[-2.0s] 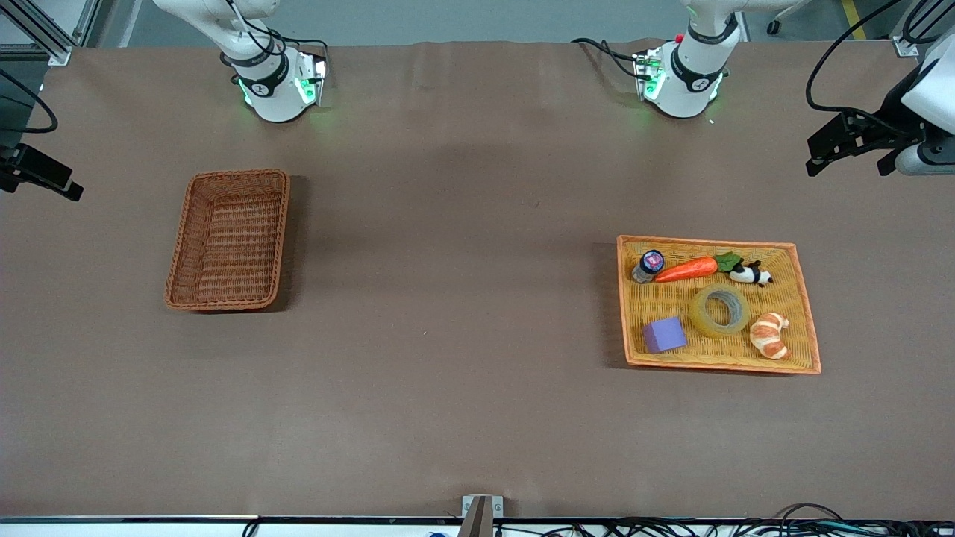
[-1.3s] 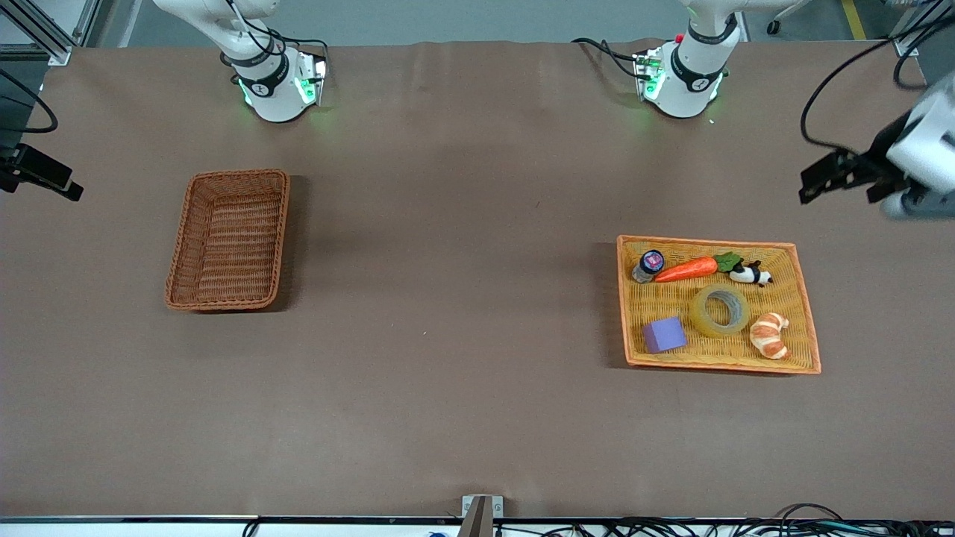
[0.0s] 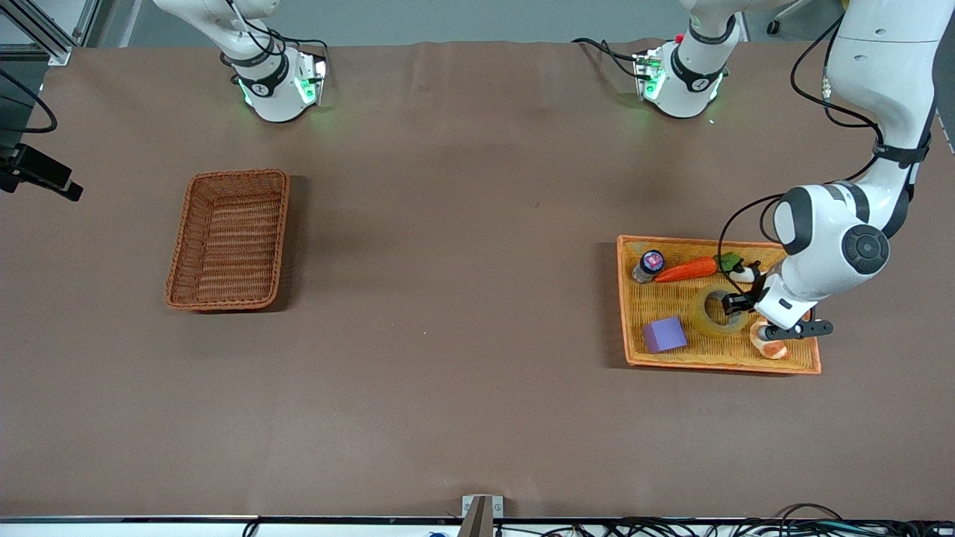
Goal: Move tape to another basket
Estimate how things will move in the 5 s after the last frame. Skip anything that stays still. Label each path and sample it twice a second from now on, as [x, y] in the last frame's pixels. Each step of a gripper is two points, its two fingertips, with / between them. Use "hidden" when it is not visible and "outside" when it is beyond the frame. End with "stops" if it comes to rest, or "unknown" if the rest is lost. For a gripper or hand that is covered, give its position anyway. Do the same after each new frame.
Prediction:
yellow tape roll: [719, 310] [707, 318] [646, 284] [517, 273] [445, 269] stops
robot's left gripper: [726, 312]/[748, 310] [725, 318]/[733, 317] [680, 287]/[690, 287] [513, 262]/[522, 261] [455, 264]/[464, 263] [461, 291]/[497, 289] [651, 303]/[706, 291] [769, 244]/[833, 235] [811, 206]/[877, 203] [800, 196]/[866, 194] [798, 190]/[862, 189]
robot's right gripper: [18, 187]/[77, 195] [18, 187]/[77, 195] [17, 187]/[76, 195] [16, 187]/[76, 195] [16, 187]/[76, 195] [38, 191]/[94, 195] [178, 237]/[233, 230] [352, 262]/[400, 260] [398, 272]/[439, 270] [412, 267]/[451, 264] [413, 273]/[446, 270]

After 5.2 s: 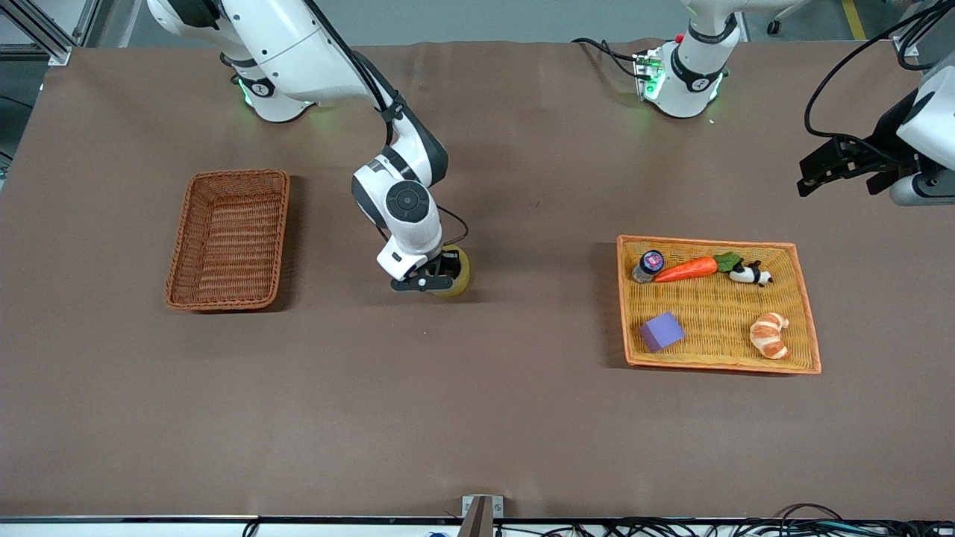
yellow tape roll: [445, 270] [424, 272] [297, 253] [215, 240] [224, 237] [235, 238] stops
robot's right gripper: [420, 273]/[440, 272] [401, 272]/[411, 273] [250, 252]/[261, 252] [181, 243]/[191, 242] [201, 241]/[210, 240] [211, 240]/[220, 239] [186, 238]/[221, 234] [108, 230]/[159, 234] [8, 191]/[71, 199] [22, 193]/[82, 201] [23, 191]/[84, 199]

